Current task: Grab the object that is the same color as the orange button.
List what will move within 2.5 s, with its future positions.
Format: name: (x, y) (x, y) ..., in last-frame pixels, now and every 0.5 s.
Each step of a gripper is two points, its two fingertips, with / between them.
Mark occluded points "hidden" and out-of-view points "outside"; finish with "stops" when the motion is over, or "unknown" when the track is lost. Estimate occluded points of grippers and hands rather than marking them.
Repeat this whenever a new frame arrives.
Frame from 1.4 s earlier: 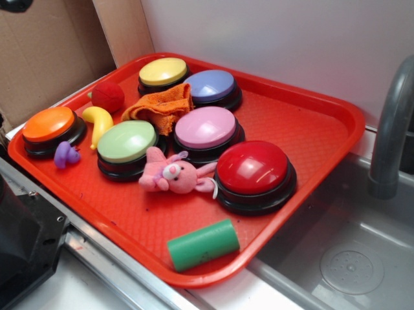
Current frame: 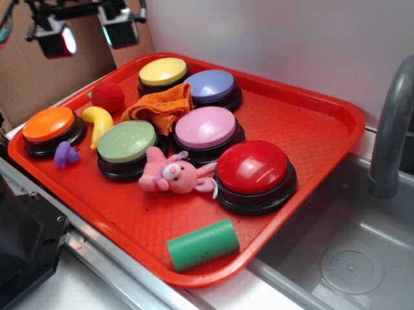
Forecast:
orange cloth: (160, 108) (160, 108) (160, 108) (161, 109) (161, 110) (145, 101)
yellow toy banana: (101, 124) (101, 124) (96, 127) (93, 127) (89, 128) (88, 128)
robot's right gripper: (75, 59)/(125, 49) (107, 85)/(153, 76) (117, 114)/(160, 101) (124, 124)/(164, 110) (130, 123)/(151, 114) (124, 99)/(137, 96)

